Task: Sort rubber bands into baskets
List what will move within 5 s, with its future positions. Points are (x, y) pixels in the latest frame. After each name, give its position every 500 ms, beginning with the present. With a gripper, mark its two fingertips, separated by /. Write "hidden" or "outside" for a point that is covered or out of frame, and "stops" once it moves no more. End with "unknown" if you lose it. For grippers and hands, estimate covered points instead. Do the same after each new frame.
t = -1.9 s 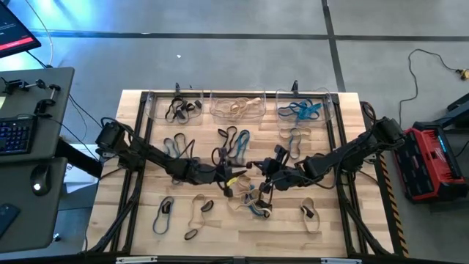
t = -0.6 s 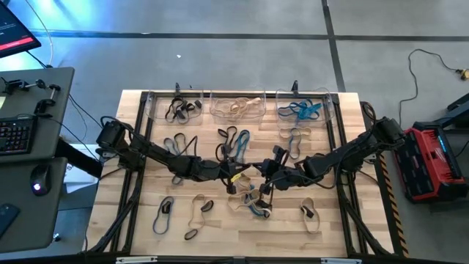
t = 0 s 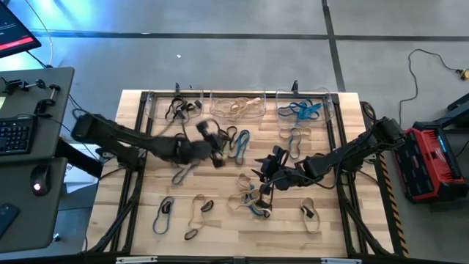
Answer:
black rubber band: (224, 144) (199, 116) (193, 109) stops
robot's left gripper: (227, 136)/(227, 136) (194, 102)/(194, 102) (189, 102)/(189, 102) (192, 111)/(192, 112) (194, 108)/(196, 112) (195, 105)/(198, 110) (200, 121)/(202, 126) (201, 149)/(201, 154) (198, 157)/(200, 166) (196, 154)/(198, 164) (202, 160)/(202, 161)
robot's right gripper: (252, 169)/(255, 161) (252, 169)/(255, 161) (252, 168)/(255, 160) (252, 168)/(255, 159) (252, 167)/(255, 159) (252, 168)/(255, 160) (247, 164)/(250, 156) stops

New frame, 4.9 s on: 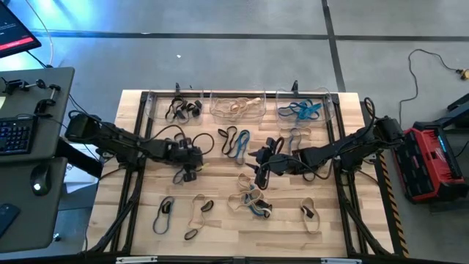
gray-blue rubber band: (186, 170) (198, 166) (218, 162) (219, 162) (220, 161) (222, 156) (225, 157) (223, 160) (227, 154) (252, 141) (284, 117)
robot's left gripper: (200, 160)/(200, 162) (214, 159)/(214, 159) (226, 154)/(226, 154) (226, 156)/(226, 156) (226, 157)/(226, 157) (226, 155)/(226, 155) (226, 155)/(226, 155) (226, 155)/(226, 155) (226, 148)/(227, 153) (226, 143)/(227, 153) (226, 144)/(226, 154)
robot's right gripper: (246, 163)/(248, 155) (242, 168)/(244, 160) (233, 171)/(235, 163) (229, 169)/(231, 160) (225, 171)/(225, 162) (218, 163)/(220, 154) (223, 163)/(226, 154) (219, 162)/(221, 154) (225, 155)/(225, 155) (256, 125)/(256, 125) (291, 99)/(291, 99)

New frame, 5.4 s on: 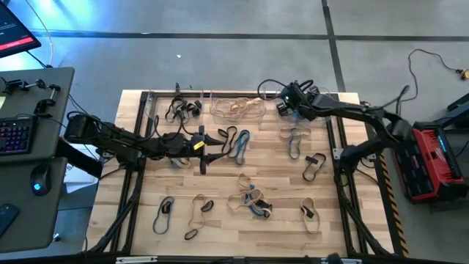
tan rubber band: (245, 188) (245, 188) (245, 188) (245, 188) (245, 188) (245, 188) (245, 188) (245, 188) (245, 188) (244, 186) (243, 174)
robot's left gripper: (226, 144)/(226, 154) (226, 144)/(226, 154) (225, 145)/(226, 155) (225, 159)/(224, 168) (224, 168)/(223, 174) (233, 179)/(232, 181) (238, 181)/(237, 185) (241, 177)/(238, 183) (241, 181)/(238, 186) (239, 182)/(239, 182) (239, 168)/(239, 168)
robot's right gripper: (293, 98)/(293, 98) (286, 105)/(286, 105) (286, 106)/(293, 101) (270, 132)/(274, 124) (262, 150)/(267, 142) (264, 154)/(268, 146) (262, 166)/(265, 157) (266, 175)/(266, 175) stops

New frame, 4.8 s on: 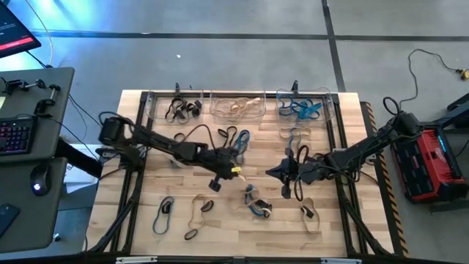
tan rubber band: (244, 186) (241, 157) (238, 129) (238, 110) (243, 105) (242, 106) stops
robot's left gripper: (238, 175)/(238, 175) (238, 158)/(238, 158) (238, 122)/(238, 122) (237, 100)/(237, 100) (241, 99)/(241, 99) (238, 100)/(238, 101) (245, 100)/(246, 107) (240, 114)/(241, 120) (230, 136)/(230, 142) (226, 149)/(225, 155) (226, 149)/(226, 155)
robot's right gripper: (266, 173)/(266, 173) (266, 173)/(266, 173) (266, 173)/(266, 173) (266, 172)/(266, 172) (266, 172)/(266, 172) (266, 171)/(266, 171) (266, 171)/(266, 171) (266, 168)/(266, 168) (265, 166)/(265, 164) (252, 169)/(255, 162) (241, 166)/(247, 156)

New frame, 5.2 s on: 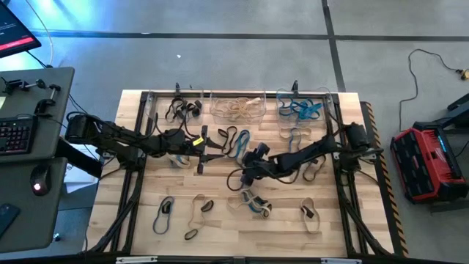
bright blue rubber band: (242, 147) (242, 147) (241, 147) (257, 135) (280, 119) (298, 106) hidden hidden hidden (296, 109) (301, 109)
robot's right gripper: (240, 165)/(246, 155) (242, 161)/(245, 156) (243, 158)/(243, 158) (261, 132)/(261, 132) (298, 108)/(298, 108) (315, 99)/(315, 99) (310, 103)/(310, 103) (296, 111)/(296, 111) (300, 115)/(303, 112) (310, 108)/(310, 108) (317, 105)/(317, 105)

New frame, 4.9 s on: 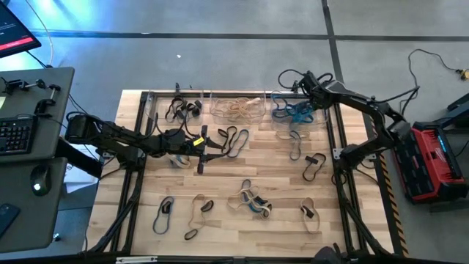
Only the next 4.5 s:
robot's right gripper: (317, 105)/(317, 105) (317, 105)/(317, 105) (306, 118)/(306, 118) (303, 154)/(303, 154) (309, 167)/(312, 160) (313, 169)/(316, 163) (310, 164)/(311, 163) (311, 161)/(314, 157) (316, 165)/(319, 160) (306, 162)/(306, 162)

